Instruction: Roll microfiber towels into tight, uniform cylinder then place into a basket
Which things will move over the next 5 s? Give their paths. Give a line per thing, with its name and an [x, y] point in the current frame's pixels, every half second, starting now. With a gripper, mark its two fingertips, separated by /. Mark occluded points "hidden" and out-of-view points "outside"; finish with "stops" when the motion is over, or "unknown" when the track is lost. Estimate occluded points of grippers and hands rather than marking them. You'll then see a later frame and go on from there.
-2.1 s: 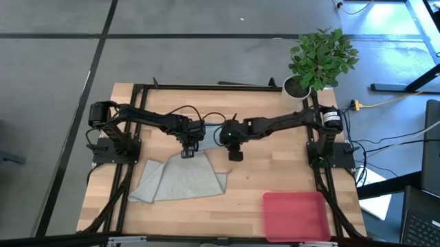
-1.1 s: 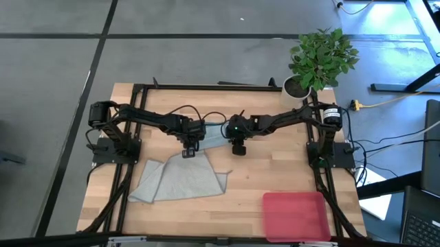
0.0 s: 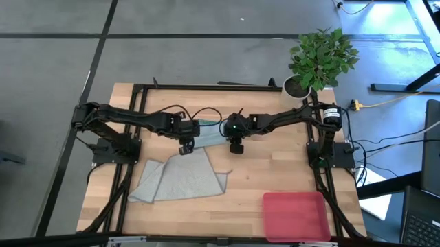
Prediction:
robot's left gripper: [190, 133]/[191, 137] [189, 136]/[190, 139] [189, 136]/[190, 139] [189, 136]/[190, 139] [189, 136]/[190, 139] [188, 137]/[188, 140] [191, 137]/[191, 140] [192, 136]/[193, 140] [200, 135]/[201, 140] stops
robot's right gripper: [227, 139]/[227, 134] [227, 144]/[226, 139] [227, 145]/[226, 139] [228, 139]/[228, 138] [227, 143]/[227, 142] [224, 132]/[224, 132] [224, 129]/[224, 129] stops

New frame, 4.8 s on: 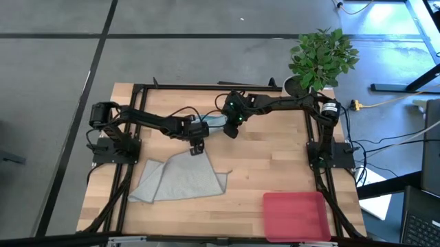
blue microfiber towel: [210, 126] [210, 127] [210, 128] [210, 132] stops
robot's left gripper: [200, 134]/[201, 138] [198, 135]/[199, 138] [196, 135]/[196, 135] [198, 140]/[198, 140] [196, 143]/[196, 143] [195, 148]/[195, 148] [196, 150]/[196, 150] [198, 145]/[198, 145] stops
robot's right gripper: [224, 128]/[225, 127] [224, 128]/[224, 127] [226, 129]/[226, 129] [230, 135]/[230, 135] [230, 137]/[230, 137] [227, 135]/[227, 135] [226, 134]/[226, 134] [230, 135]/[230, 135] [227, 130]/[227, 130] [229, 133]/[229, 133] [230, 135]/[230, 135]

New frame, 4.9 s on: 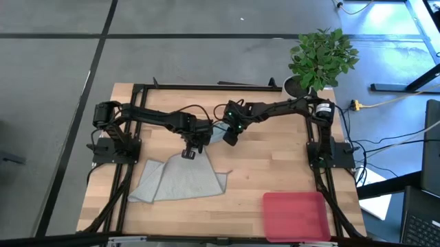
robot's left gripper: [198, 146]/[198, 146] [197, 139]/[197, 139] [197, 132]/[197, 132] [197, 129]/[197, 129] [197, 130]/[197, 130] [197, 132]/[197, 132] [197, 132]/[197, 132] [199, 141]/[199, 141] stops
robot's right gripper: [229, 135]/[230, 135] [230, 136]/[230, 136] [230, 137]/[230, 136] [230, 137]/[231, 137] [230, 135]/[230, 135] [226, 128]/[227, 128] [227, 117]/[227, 117] [230, 130]/[230, 130] [224, 124]/[225, 123] stops

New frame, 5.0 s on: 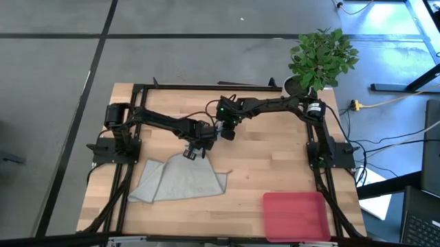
robot's left gripper: [199, 144]/[199, 144] [200, 138]/[199, 141] [197, 134]/[197, 136] [189, 131]/[189, 133] [180, 131]/[180, 134] stops
robot's right gripper: [224, 126]/[225, 123] [227, 129]/[228, 123] [228, 130]/[230, 124] [227, 129]/[229, 123] [225, 122]/[227, 117] [225, 118]/[227, 111] [219, 129]/[220, 122] [219, 131]/[219, 124] [219, 133]/[219, 125] [218, 140]/[217, 133] [215, 142]/[213, 127]

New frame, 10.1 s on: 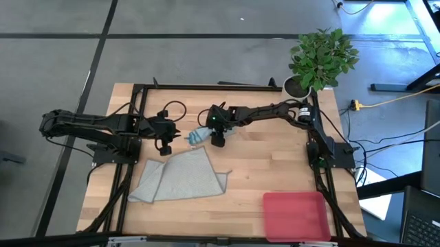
robot's right gripper: [211, 137]/[212, 129] [210, 137]/[212, 130] [211, 136]/[211, 131] [209, 136]/[209, 131] [208, 127]/[208, 122] [212, 133]/[213, 128] [215, 135]/[216, 131] [216, 137]/[216, 128] [212, 135]/[213, 125] stops

